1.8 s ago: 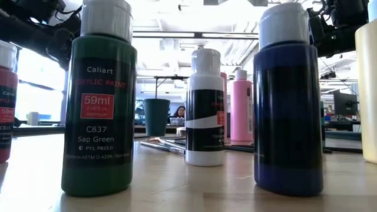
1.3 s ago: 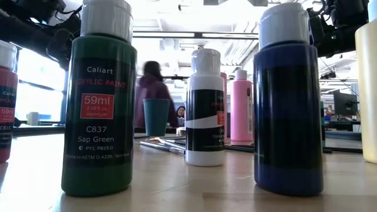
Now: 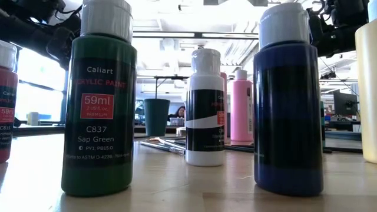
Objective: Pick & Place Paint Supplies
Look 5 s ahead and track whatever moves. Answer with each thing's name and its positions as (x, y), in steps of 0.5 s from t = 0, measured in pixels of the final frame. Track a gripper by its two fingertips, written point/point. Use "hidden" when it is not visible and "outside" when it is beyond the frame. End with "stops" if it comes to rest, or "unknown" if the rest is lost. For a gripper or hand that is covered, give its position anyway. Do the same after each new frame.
robot's left gripper: (108, 64)/(107, 60) (108, 65)/(106, 61) (108, 65)/(106, 60) (108, 63)/(107, 59) (109, 62)/(108, 57) (114, 47)/(112, 44) (115, 42)/(115, 39) (115, 43)/(115, 40) stops
robot's right gripper: (265, 56)/(265, 56) (265, 55)/(265, 55) (265, 55)/(265, 55) (265, 55)/(265, 55) (265, 53)/(265, 53) (264, 43)/(264, 43) (260, 48)/(260, 48) (259, 49)/(257, 55) (257, 60)/(255, 70) (248, 65)/(246, 74) (242, 70)/(241, 79)

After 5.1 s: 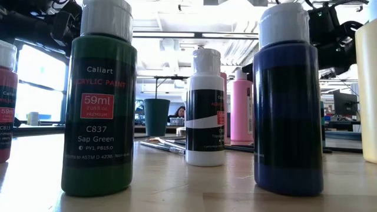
pink paint bottle with barcode: (242, 108) (242, 108) (242, 108) (242, 108) (242, 108) (242, 108) (241, 104) (240, 100) (239, 92) (238, 79) (237, 78)
robot's right gripper: (241, 72)/(241, 80) (236, 74)/(236, 82) (235, 71)/(235, 79) (235, 74)/(235, 81) (235, 74)/(235, 81) (235, 75)/(235, 80) (235, 76)/(235, 79) (235, 71)/(235, 75) (236, 63)/(237, 67) (233, 47)/(235, 50) (236, 57)/(239, 60)

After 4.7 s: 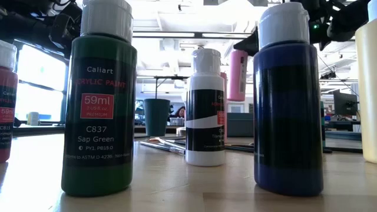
pink paint bottle with barcode: (237, 73) (237, 82) (228, 92) (227, 99) (227, 106) (227, 108) stops
robot's right gripper: (235, 48)/(237, 51) (233, 59)/(236, 61) (223, 69)/(227, 71) (223, 76)/(227, 77) (222, 86)/(226, 87) (221, 87)/(226, 88) (220, 88)/(226, 89) (219, 86)/(228, 87) (224, 73)/(232, 74) (239, 47)/(241, 54) (252, 32)/(243, 46)

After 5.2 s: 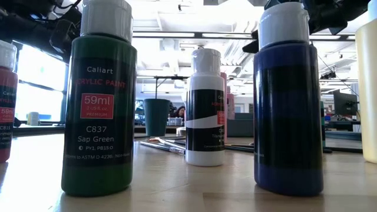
robot's right gripper: (250, 39)/(243, 51) (234, 52)/(228, 63) (223, 58)/(218, 70) (220, 56)/(215, 69) (217, 56)/(213, 68) (209, 61)/(206, 72) stops

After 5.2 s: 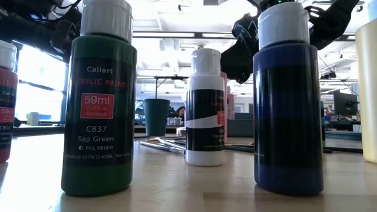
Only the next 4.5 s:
rose pink paint bottle: (216, 104) (216, 104) (216, 104) (215, 104) (215, 104) (215, 104) (215, 104) (225, 84) (237, 66) (244, 72)
robot's right gripper: (209, 64)/(207, 73) (209, 64)/(207, 73) (209, 64)/(207, 73) (209, 64)/(207, 73) (209, 65)/(207, 72) (209, 66)/(208, 71) (208, 65)/(207, 70) (217, 47)/(216, 52) (238, 32)/(238, 36) (242, 48)/(244, 51)

